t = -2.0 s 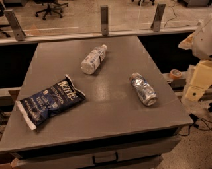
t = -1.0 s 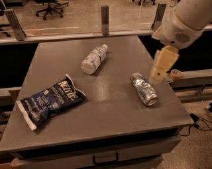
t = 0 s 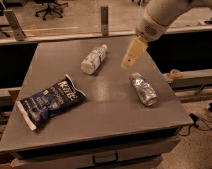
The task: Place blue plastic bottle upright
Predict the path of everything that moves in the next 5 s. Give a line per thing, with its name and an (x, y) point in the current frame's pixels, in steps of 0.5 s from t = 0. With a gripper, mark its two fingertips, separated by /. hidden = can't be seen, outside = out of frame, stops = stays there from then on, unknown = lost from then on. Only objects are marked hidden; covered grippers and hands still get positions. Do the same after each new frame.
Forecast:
clear plastic bottle with blue and white label: (94, 60) (94, 60) (94, 60) (94, 60) (94, 60) (94, 60) (94, 60) (94, 60) (94, 60) (100, 59) (105, 53)
robot gripper with yellow fingers: (124, 68)/(138, 32) (103, 58)/(123, 31) (96, 53)/(119, 31) (93, 52)/(120, 33) (86, 50)/(124, 37) (83, 49)/(123, 43) (81, 49)/(122, 48) (84, 51)/(121, 50) (88, 53)/(117, 52) (95, 54)/(112, 54) (99, 47)/(116, 47)

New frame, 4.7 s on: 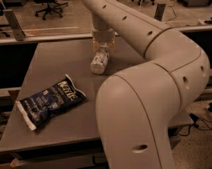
clear plastic bottle with blue and white label: (100, 59) (108, 50) (118, 42) (126, 36) (127, 34) (132, 32) (137, 30) (141, 30) (147, 35) (154, 38) (151, 36)
robot gripper with yellow fingers: (96, 53)/(112, 53) (101, 43)/(118, 43) (111, 35)/(126, 35) (119, 29)/(133, 30) (120, 26)/(134, 27) (124, 24)/(137, 24) (129, 23)/(140, 22) (133, 23)/(142, 21) (141, 28)/(148, 24) (149, 31)/(154, 27) (146, 30)/(152, 26)

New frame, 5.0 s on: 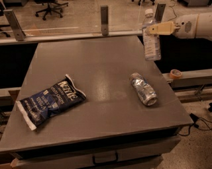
clear plastic bottle with blue and white label: (151, 36) (148, 37) (147, 38) (147, 38) (147, 39) (151, 42) (152, 45) (151, 49) (151, 51) (151, 52) (150, 53)
robot gripper with yellow fingers: (146, 30)/(152, 26) (145, 32)/(151, 26) (144, 34)/(151, 26) (144, 36)/(152, 26) (144, 39)/(153, 27) (149, 42)/(158, 30) (150, 46)/(159, 33) (150, 49)/(158, 37) (150, 52)/(158, 40) (150, 53)/(159, 41) (155, 59)/(159, 39)

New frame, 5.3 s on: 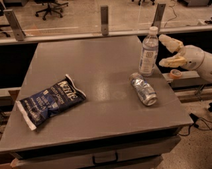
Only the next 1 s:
robot gripper with yellow fingers: (160, 63)/(160, 37) (170, 62)/(174, 29) (184, 55)/(193, 17)

